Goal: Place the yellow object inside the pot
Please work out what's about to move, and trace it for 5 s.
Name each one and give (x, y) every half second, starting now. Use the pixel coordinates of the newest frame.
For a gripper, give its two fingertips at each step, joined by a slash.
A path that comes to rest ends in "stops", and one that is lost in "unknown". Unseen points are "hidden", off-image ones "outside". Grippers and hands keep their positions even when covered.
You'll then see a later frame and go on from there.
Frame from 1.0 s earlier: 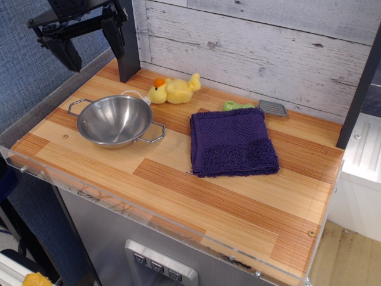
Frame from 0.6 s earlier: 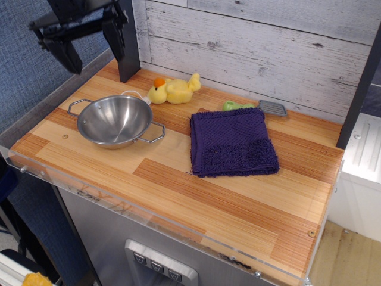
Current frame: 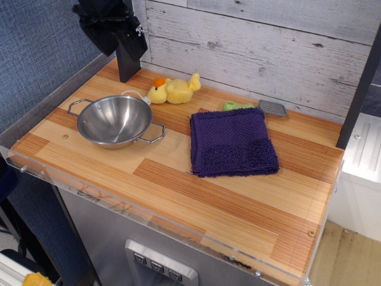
yellow plush duck: (174, 91) (174, 91) (174, 91) (172, 89) (170, 87) (170, 88) (172, 94) (172, 63) (160, 32) (116, 45) (99, 79)
black robot gripper: (109, 55)/(137, 60) (129, 61)/(145, 75) (149, 67)/(153, 90) (169, 75)/(171, 95) (177, 85)/(180, 101) (175, 89)/(178, 101) (176, 93)/(179, 105) (178, 63)/(181, 74) (166, 35)/(169, 45) (122, 49)/(125, 59) (106, 82)/(107, 92)

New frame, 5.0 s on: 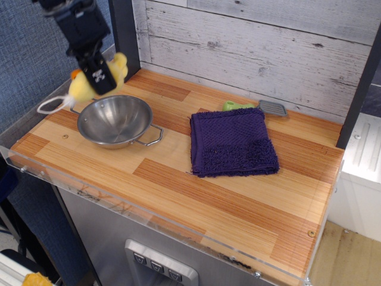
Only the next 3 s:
yellow plush duck: (99, 79) (103, 107) (118, 122) (119, 124) stops
black robot gripper: (106, 82)/(107, 92) (109, 108)/(111, 118) (125, 122)/(127, 133) (127, 110)/(129, 127) (133, 73)/(136, 95) (139, 42)/(144, 62) (140, 36)/(144, 55)

